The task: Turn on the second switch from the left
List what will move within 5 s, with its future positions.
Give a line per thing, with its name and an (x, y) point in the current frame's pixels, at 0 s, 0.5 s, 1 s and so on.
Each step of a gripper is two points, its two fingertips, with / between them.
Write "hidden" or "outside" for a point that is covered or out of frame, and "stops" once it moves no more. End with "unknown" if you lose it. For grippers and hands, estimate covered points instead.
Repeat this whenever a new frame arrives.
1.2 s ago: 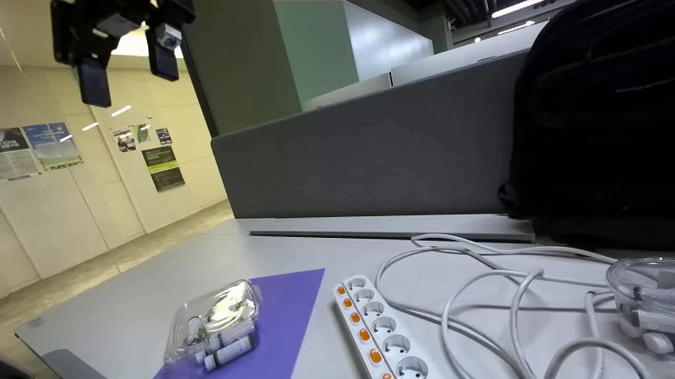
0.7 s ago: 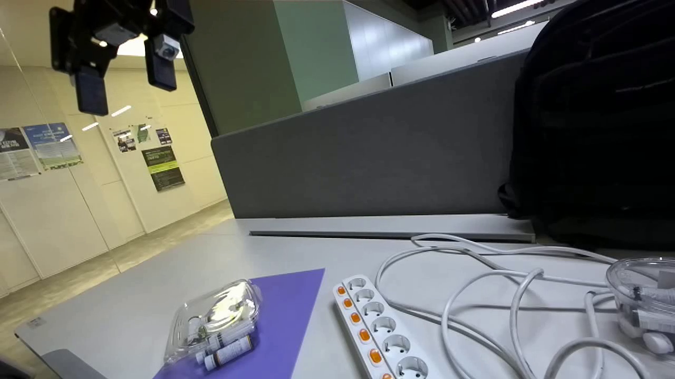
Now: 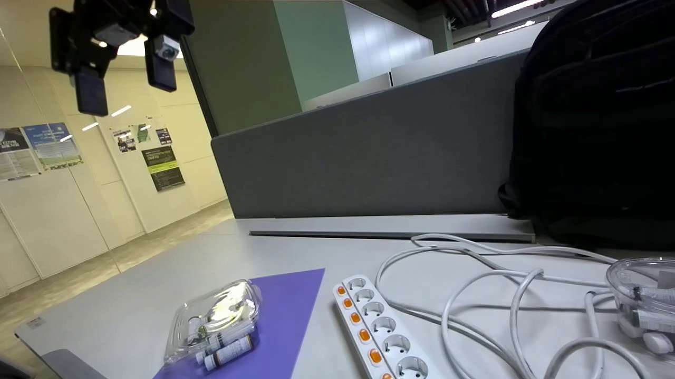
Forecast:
gripper: (164, 89)/(98, 112) (165, 89)/(100, 113) (227, 170)/(167, 185) (275, 168)/(224, 183) (320, 211)/(284, 213) (321, 246)/(308, 243) (328, 251)/(327, 251) (332, 256)/(331, 255) (337, 273)/(336, 273) (341, 291)/(341, 291) (337, 301)/(337, 301)

